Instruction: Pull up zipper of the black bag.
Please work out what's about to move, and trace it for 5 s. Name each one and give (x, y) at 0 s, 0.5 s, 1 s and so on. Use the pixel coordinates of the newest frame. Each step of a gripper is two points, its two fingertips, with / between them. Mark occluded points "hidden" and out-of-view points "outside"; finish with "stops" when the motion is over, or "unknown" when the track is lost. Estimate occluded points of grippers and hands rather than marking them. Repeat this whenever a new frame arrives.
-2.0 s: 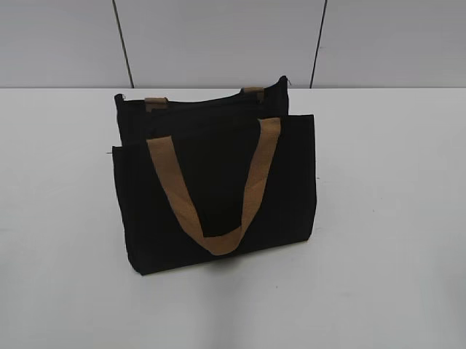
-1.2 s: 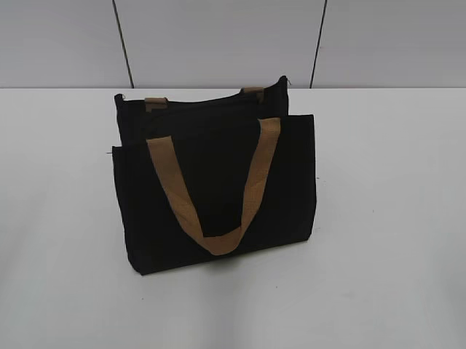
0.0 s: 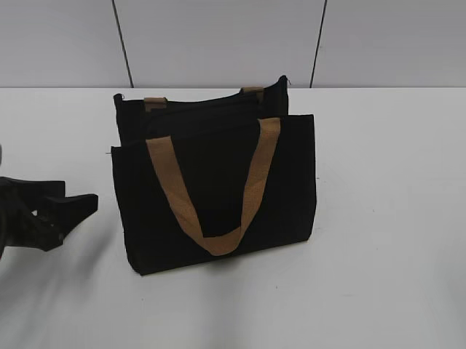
robot's left gripper: (68, 186)/(96, 200) (128, 192)/(143, 213) (144, 192)/(154, 209) (158, 195)/(160, 199) (137, 163)/(140, 166) (85, 74)/(89, 77) (61, 49)/(65, 51) (80, 67)/(82, 69) (89, 56)/(91, 58) (87, 45)/(89, 47) (88, 45)/(90, 47)

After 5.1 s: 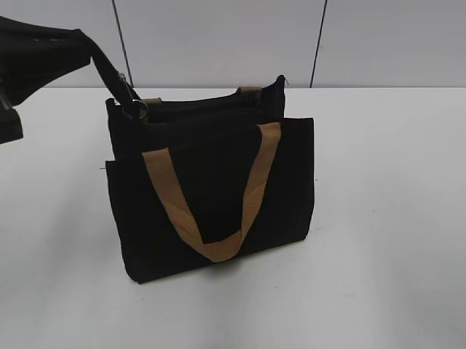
robot's right gripper: outside (355, 102)/(373, 77) (200, 86)/(216, 65) (144, 121)/(157, 98) (136, 121)/(146, 103) (138, 118)/(144, 107) (141, 109)/(147, 98) (140, 108)/(146, 97) (130, 109)/(137, 99) (122, 121)/(129, 111) (118, 116)/(125, 106)

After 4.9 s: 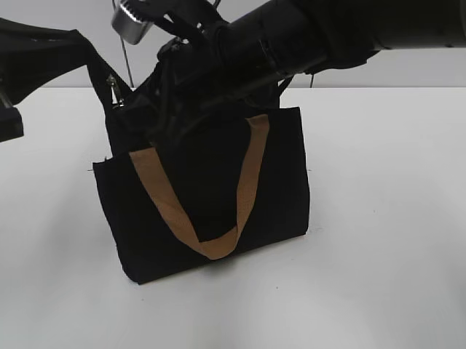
black tote bag with tan handles: (204, 180) (200, 178) (198, 178) (203, 181) (204, 181) (205, 182) (215, 173) (219, 169) (215, 170) (207, 171) (197, 179)
robot's left gripper: (85, 45)/(87, 48) (85, 45)/(87, 48) (85, 47)/(86, 50) (84, 46)/(86, 49) (84, 46)/(85, 48) (84, 46)/(85, 48) (79, 24)/(81, 27) (76, 30)/(78, 32) (67, 13)/(69, 15) (67, 8)/(69, 10) (58, 13)/(60, 15)
robot's right gripper: (119, 118)/(126, 107) (111, 114)/(115, 108) (113, 116)/(113, 116) (130, 117)/(130, 117) (137, 104)/(137, 104) (175, 104)/(175, 104) (202, 92)/(202, 92) (220, 85)/(220, 85) (221, 81)/(221, 81) (226, 78)/(226, 78) (260, 86)/(260, 86)

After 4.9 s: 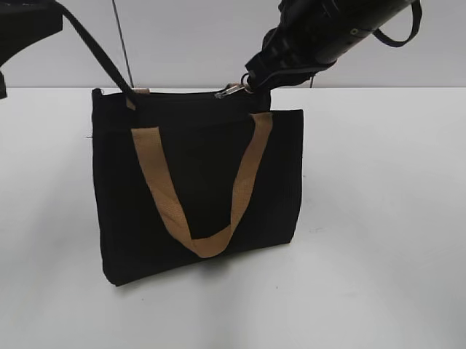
black tote bag with tan handles: (197, 180) (199, 178) (191, 188) (189, 192) stops
robot's left gripper: (59, 12)/(61, 14) (58, 14)/(60, 16) (63, 30)/(66, 33) (13, 34)/(53, 55) outside outside/(5, 172) outside/(1, 145) outside outside outside outside
robot's right gripper: (256, 86)/(256, 86) (282, 79)/(282, 79) (267, 80)/(279, 76) (261, 85)/(286, 77) (265, 89)/(290, 80) (344, 83)/(372, 83) outside outside outside stops

